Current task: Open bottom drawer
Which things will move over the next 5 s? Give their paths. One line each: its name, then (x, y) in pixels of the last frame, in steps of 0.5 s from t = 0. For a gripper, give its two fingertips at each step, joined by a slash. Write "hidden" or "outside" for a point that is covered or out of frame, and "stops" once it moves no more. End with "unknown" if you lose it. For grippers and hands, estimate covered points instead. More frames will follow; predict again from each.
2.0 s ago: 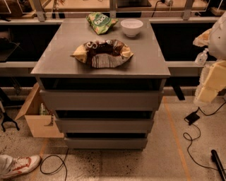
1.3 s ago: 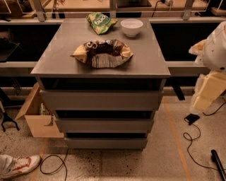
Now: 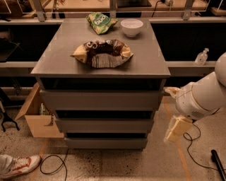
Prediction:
robot gripper: (165, 90)/(167, 141) (165, 99)/(165, 149) (162, 111)/(160, 156) (159, 118)/(156, 160) (157, 122)/(154, 163) (154, 129)/(149, 167) (147, 134)/(141, 169) (143, 138)/(137, 171) (138, 139)/(131, 172) (130, 139)/(124, 171) (124, 138)/(117, 168)

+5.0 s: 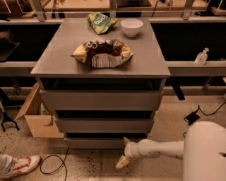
gray drawer: (106, 141) (106, 141) (106, 141) (106, 141) (106, 141) (106, 141) (106, 141) (106, 142) (106, 144) (106, 145) (106, 146)
robot gripper: (124, 138)/(117, 168) (124, 137)/(117, 166) (123, 134)/(117, 163) (124, 134)/(118, 161) (126, 134)/(120, 160) (126, 135)/(120, 158) (126, 135)/(120, 151) (124, 138)/(121, 147) (124, 140)/(121, 150) (124, 143)/(121, 152) (124, 145)/(121, 154)

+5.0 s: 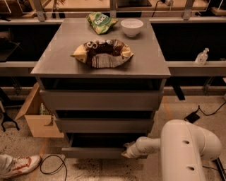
gray drawer: (106, 146) (105, 148) (105, 150) (105, 152) (105, 154) stops
robot gripper: (124, 145)/(121, 154) (125, 149)/(122, 159) (125, 152)/(123, 162) (125, 156)/(123, 167) (125, 159)/(123, 170) (125, 162)/(123, 173) (125, 162)/(123, 173) (130, 157)/(124, 179) (137, 153)/(130, 180) (148, 147)/(139, 177) (159, 138)/(150, 168)

